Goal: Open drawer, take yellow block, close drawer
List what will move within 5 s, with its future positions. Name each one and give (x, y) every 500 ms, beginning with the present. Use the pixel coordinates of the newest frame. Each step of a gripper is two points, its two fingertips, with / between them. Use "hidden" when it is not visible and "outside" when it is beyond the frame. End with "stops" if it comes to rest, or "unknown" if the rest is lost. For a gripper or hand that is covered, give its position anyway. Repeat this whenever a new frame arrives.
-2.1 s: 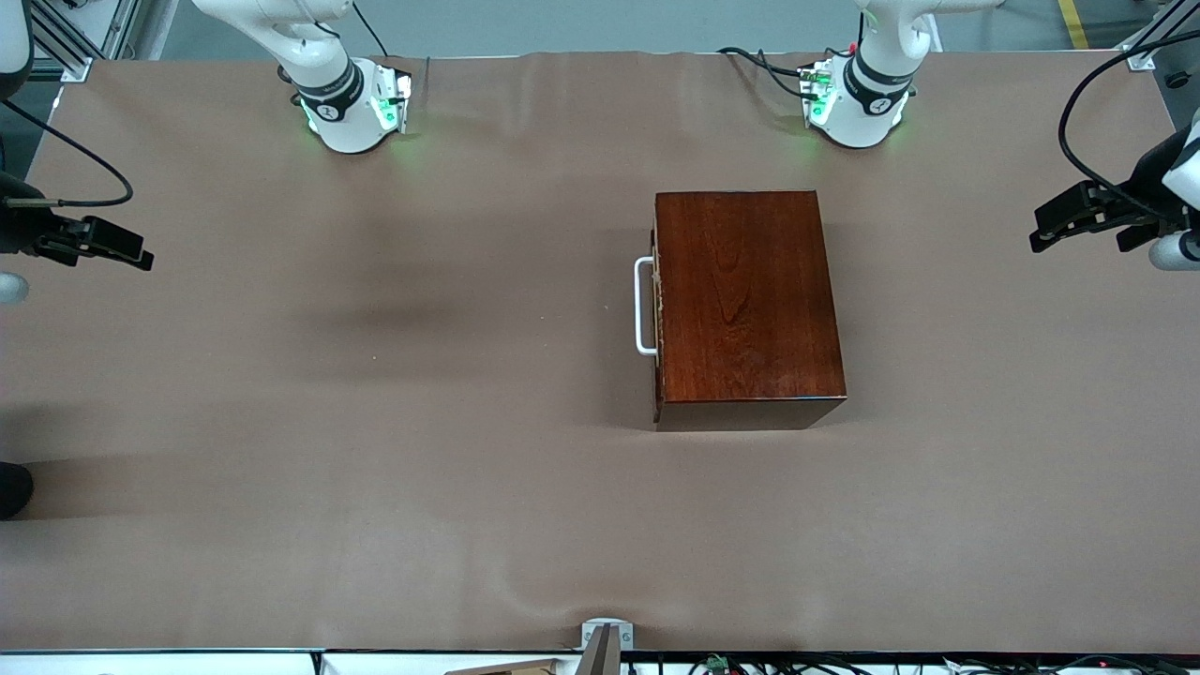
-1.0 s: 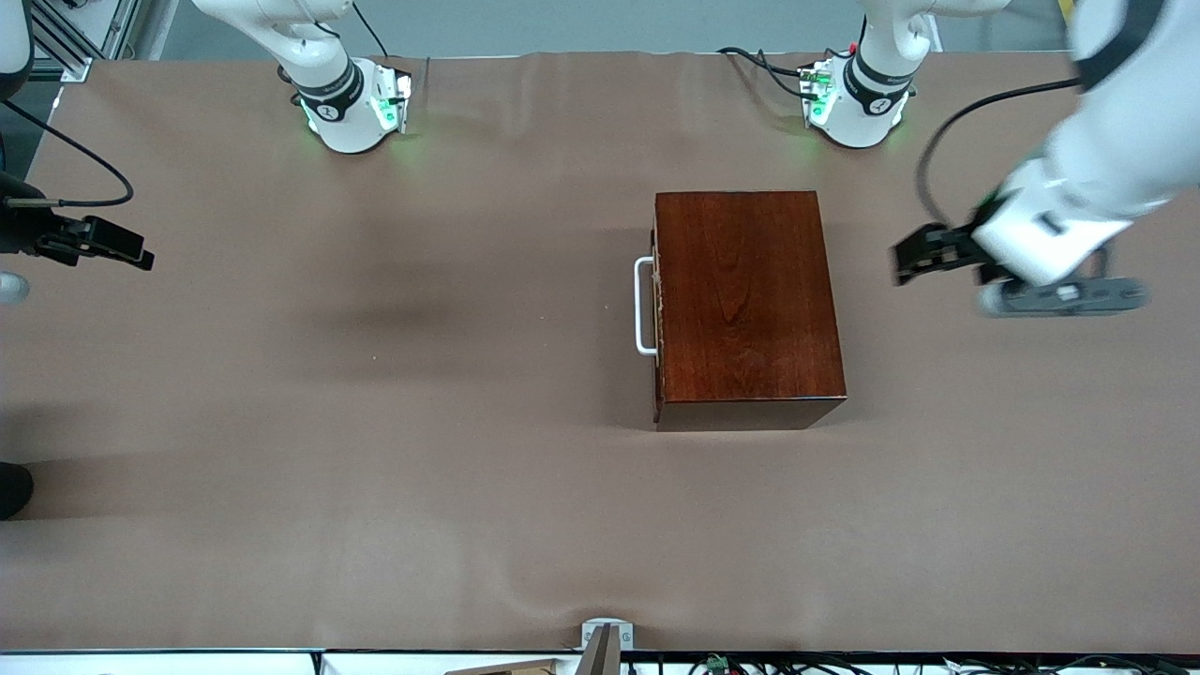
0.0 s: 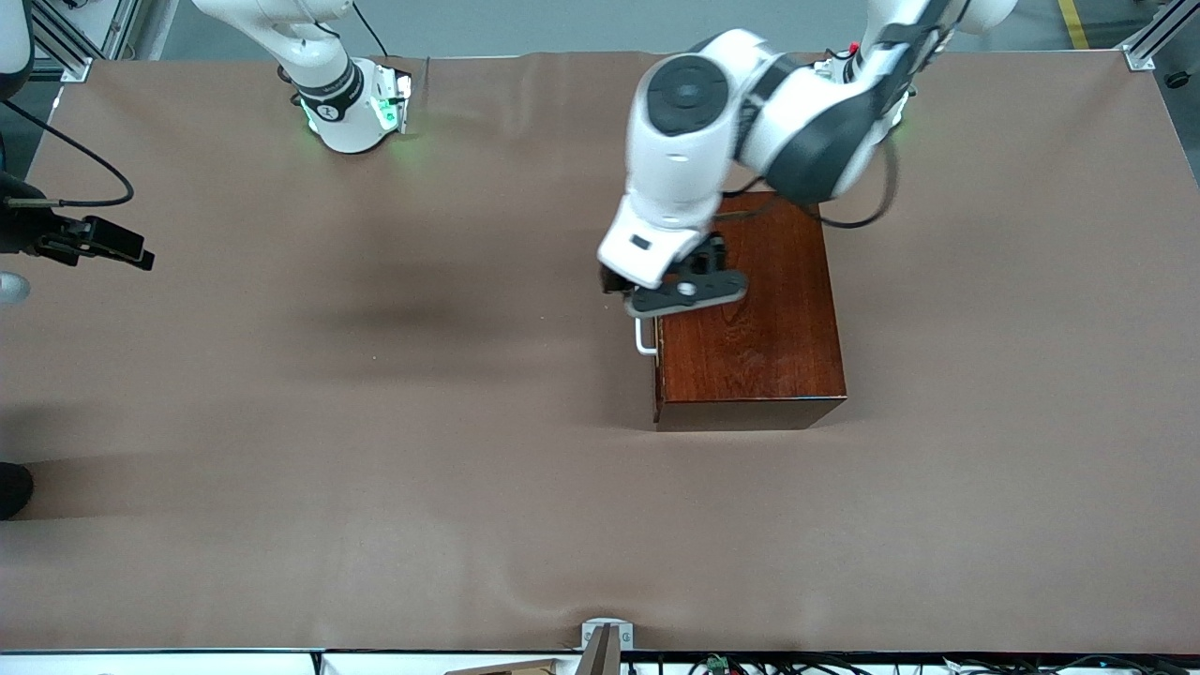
wooden drawer with white handle: (735, 311) (735, 311) (735, 311) (735, 311) (731, 311) (723, 311) (707, 311) (689, 311) (673, 311) (651, 311) (635, 312)
yellow block: hidden hidden hidden hidden hidden hidden hidden (668, 358) (650, 358) (627, 358) (610, 361)
robot's left gripper: (626, 297)/(689, 285) (591, 294)/(648, 286) (595, 311)/(649, 304) (589, 313)/(641, 308) (593, 314)/(642, 310) (584, 315)/(634, 309) (561, 315)/(612, 311) (545, 314)/(597, 310) (528, 314)/(580, 311) (504, 312)/(556, 312) (482, 310)/(536, 311)

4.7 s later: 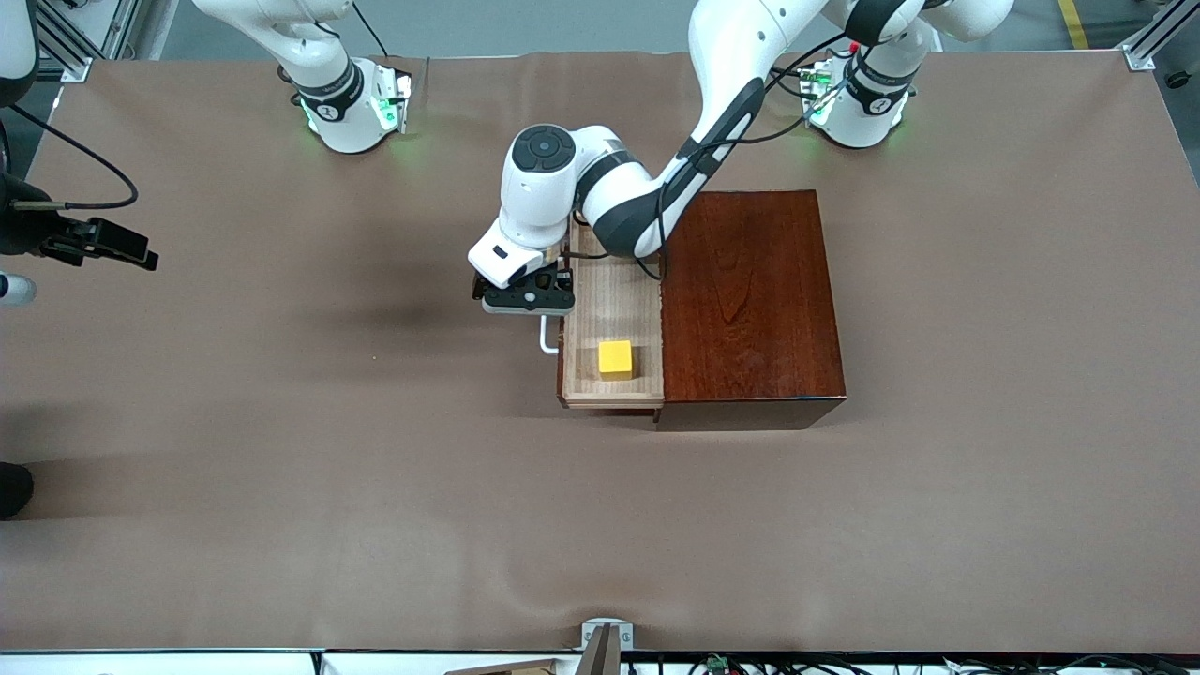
yellow block: (615, 358) (605, 363) (604, 364) (604, 364) (604, 364) (604, 364) (604, 364) (604, 364) (605, 364) (580, 348) (549, 330)
robot's left gripper: (491, 309)/(545, 311) (474, 311)/(530, 313) (491, 328)/(551, 323) (601, 353)/(663, 334) (774, 347)/(838, 325) (899, 308)/(969, 291) (976, 288)/(1051, 276) (1018, 223)/(1100, 214) (1028, 210)/(1110, 206) (1015, 240)/(1094, 237) (993, 252)/(1074, 253)
robot's right gripper: (85, 259)/(153, 263) (85, 259)/(153, 263) (85, 259)/(153, 263) (149, 256)/(210, 268) (376, 222)/(422, 258) (550, 242)/(576, 292) (576, 289)/(577, 345) (595, 321)/(590, 374) (598, 332)/(594, 384) (613, 337)/(611, 379) (612, 334)/(611, 365)

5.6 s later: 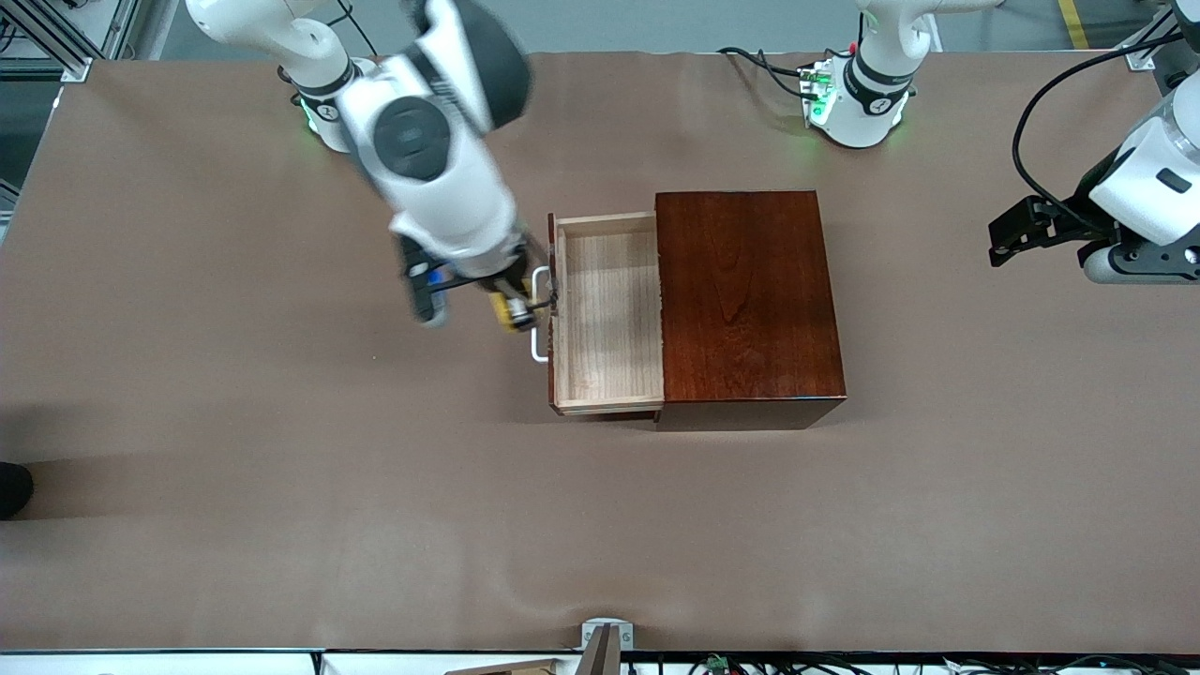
yellow block: (512, 308) (367, 318) (333, 330) (344, 343) (359, 339) stops
robot's left gripper: (996, 260)/(1078, 261) (987, 260)/(1070, 261) (986, 260)/(1068, 262) (873, 311)/(935, 284) (683, 269)/(732, 229) (568, 301)/(591, 250) (542, 304)/(546, 251) (525, 321)/(526, 271) (537, 341)/(536, 291) (538, 337)/(539, 288) (548, 326)/(550, 276)
robot's right gripper: (521, 283)/(532, 317) (354, 293)/(378, 318) (318, 312)/(346, 322) (331, 330)/(359, 335) (346, 327)/(373, 329) (342, 326)/(384, 329) (262, 332)/(310, 337) (111, 325)/(175, 330) (57, 302)/(126, 306) (75, 278)/(144, 278) (96, 274)/(166, 276)

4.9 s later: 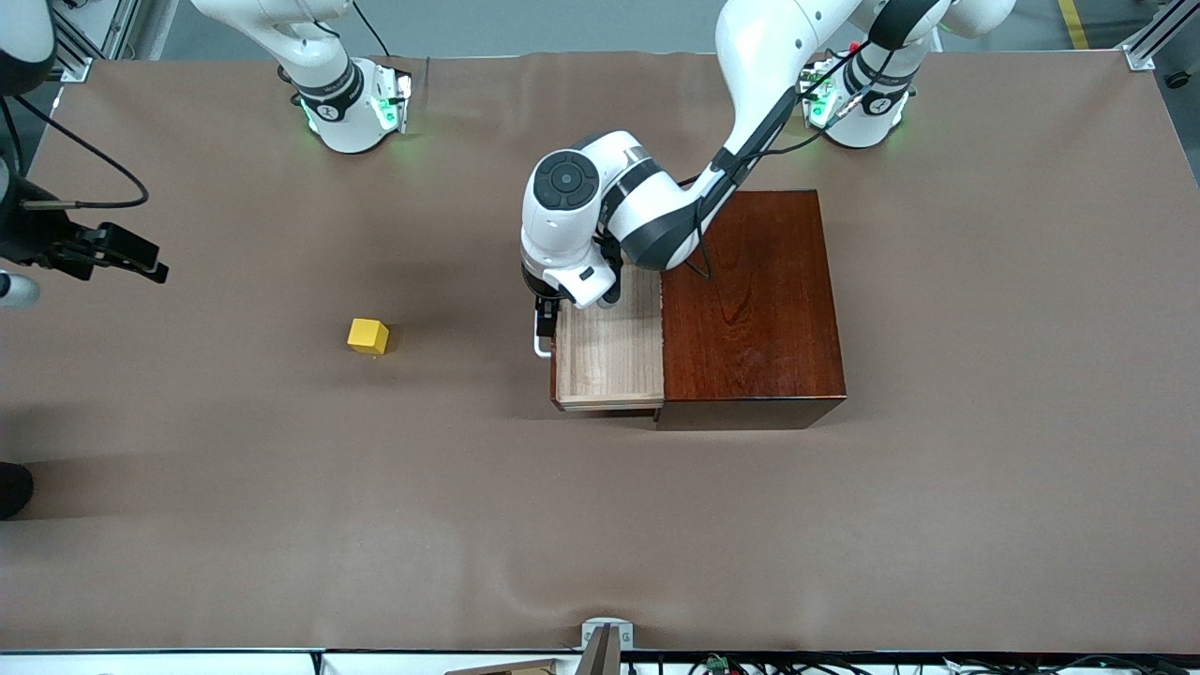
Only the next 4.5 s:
wooden drawer with white handle: (634, 311) (664, 311) (711, 311) (737, 311) stops
robot's left gripper: (543, 327)/(545, 277) (575, 329)/(574, 278) (620, 333)/(615, 282) (660, 340)/(650, 289) (657, 339)/(648, 288) (711, 362)/(712, 302) (884, 404)/(888, 335) (968, 353)/(993, 291) (1030, 264)/(1088, 229) (1031, 238)/(1108, 239)
robot's right gripper: (92, 274)/(162, 276) (87, 273)/(157, 276) (87, 273)/(157, 276) (86, 273)/(157, 276) (87, 272)/(157, 276) (89, 271)/(159, 274) (90, 271)/(160, 274) (81, 270)/(152, 274) (71, 263)/(143, 267) (61, 253)/(134, 257)

